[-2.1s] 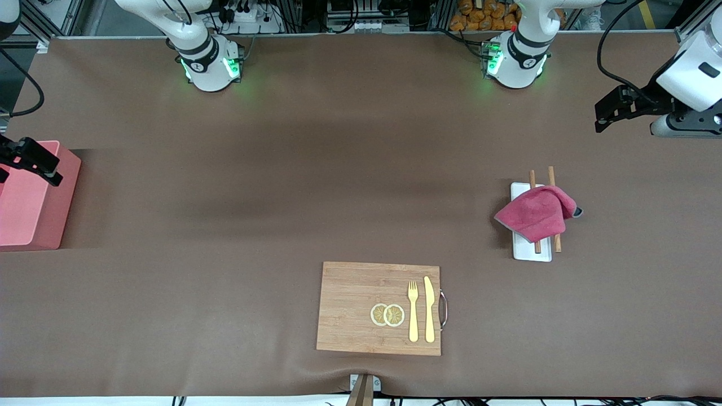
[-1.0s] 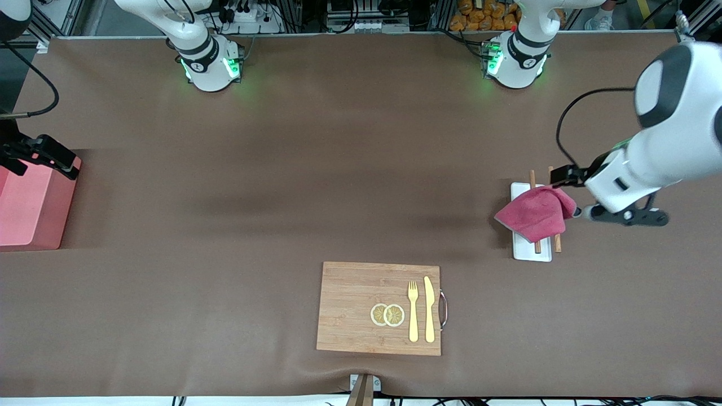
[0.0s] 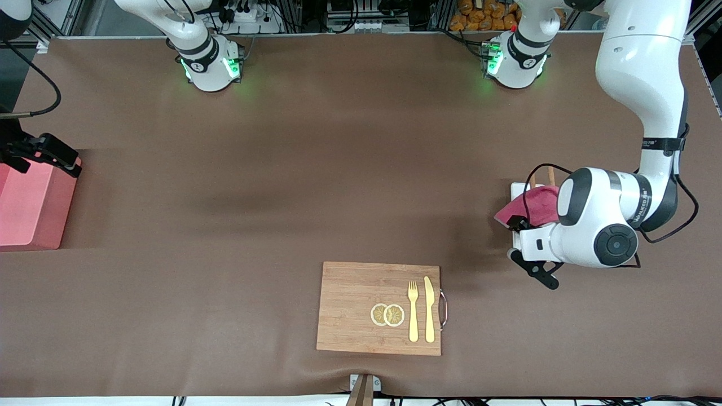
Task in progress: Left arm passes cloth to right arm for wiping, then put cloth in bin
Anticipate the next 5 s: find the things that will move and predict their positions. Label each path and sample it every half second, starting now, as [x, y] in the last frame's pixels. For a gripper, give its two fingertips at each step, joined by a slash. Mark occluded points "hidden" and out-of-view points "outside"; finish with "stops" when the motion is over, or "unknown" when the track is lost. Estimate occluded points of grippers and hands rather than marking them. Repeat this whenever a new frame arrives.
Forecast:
pink cloth: [538, 212] [538, 212] [538, 212] [538, 212] [538, 212] [538, 213] [521, 211] [462, 190] [385, 176] [318, 167] [297, 168]
robot's left gripper: [512, 227]/[539, 247] [517, 229]/[543, 250] [518, 225]/[541, 245] [523, 222]/[541, 237] [530, 224]/[539, 231] [543, 224]/[544, 225] [544, 203]/[545, 203] [473, 174]/[474, 175] [373, 158]/[373, 158] [306, 144]/[306, 144] [280, 145]/[281, 145]
robot's right gripper: [29, 169]/[76, 173] [30, 168]/[77, 172] [31, 168]/[78, 172] [32, 167]/[78, 172] [32, 166]/[79, 171] [32, 166]/[78, 171] [57, 161]/[95, 171] [127, 145]/[151, 168] [199, 143]/[217, 174] [245, 149]/[259, 185] [267, 143]/[282, 179]

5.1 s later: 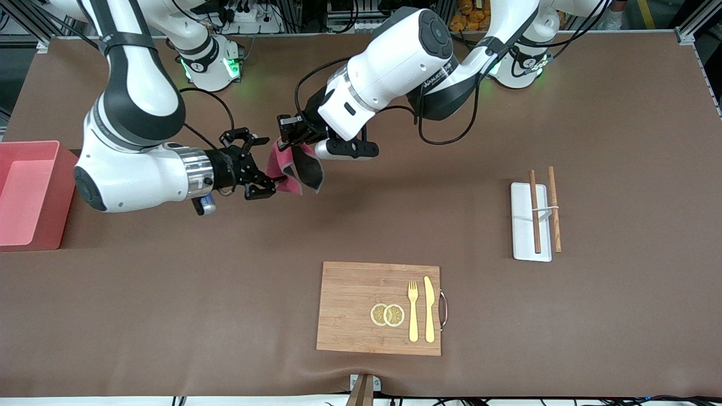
pink cloth: [294, 168] [296, 162] [286, 168] [265, 198] [217, 210] [163, 218] [110, 225] [97, 226] [155, 228] [206, 226] [199, 219]
robot's left gripper: [279, 146]/[280, 146] [279, 148]/[280, 148] [276, 151]/[285, 151] [324, 185]/[356, 180] [458, 219]/[490, 207] [530, 210]/[567, 205] [583, 185]/[627, 185] [610, 139]/[659, 142] [595, 131]/[644, 136] stops
robot's right gripper: [268, 142]/[284, 177] [289, 143]/[297, 159] [283, 158]/[283, 159] [256, 191]/[257, 191] [261, 213]/[262, 214] [200, 222]/[200, 222] [96, 221]/[97, 221] [78, 220]/[79, 220] [150, 224]/[151, 224] [224, 221]/[224, 222] [204, 219]/[205, 219]

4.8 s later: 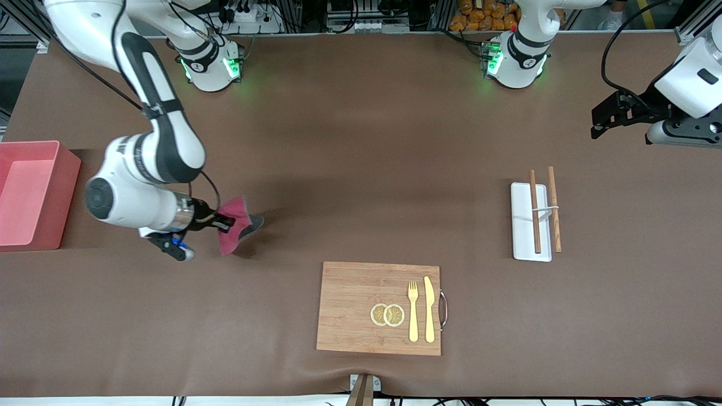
pink cloth: [238, 224] [128, 209] [71, 203] [52, 203] [34, 203] [29, 203] stops
robot's right gripper: [230, 221]/[231, 221] [128, 208]/[128, 209] [7, 176]/[8, 176] outside [4, 199]/[18, 196] outside [14, 190]/[48, 186] [97, 201]/[131, 205] [79, 180]/[112, 186] [57, 174]/[93, 180] [21, 172]/[62, 178]

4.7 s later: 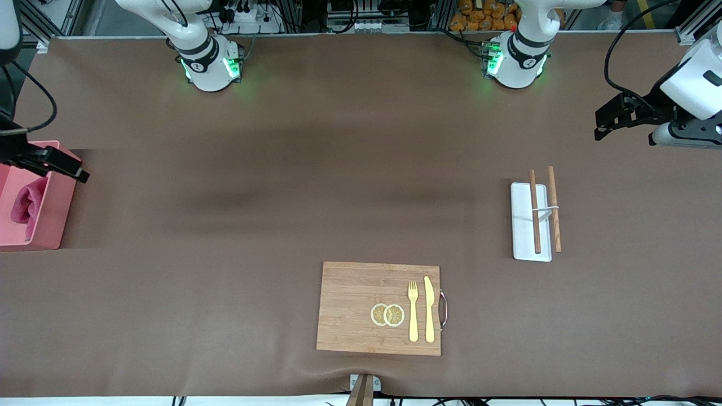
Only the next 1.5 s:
robot's right gripper: [49, 173]/[86, 179] [26, 176]/[68, 181] [33, 176]/[75, 181] [32, 175]/[75, 180]

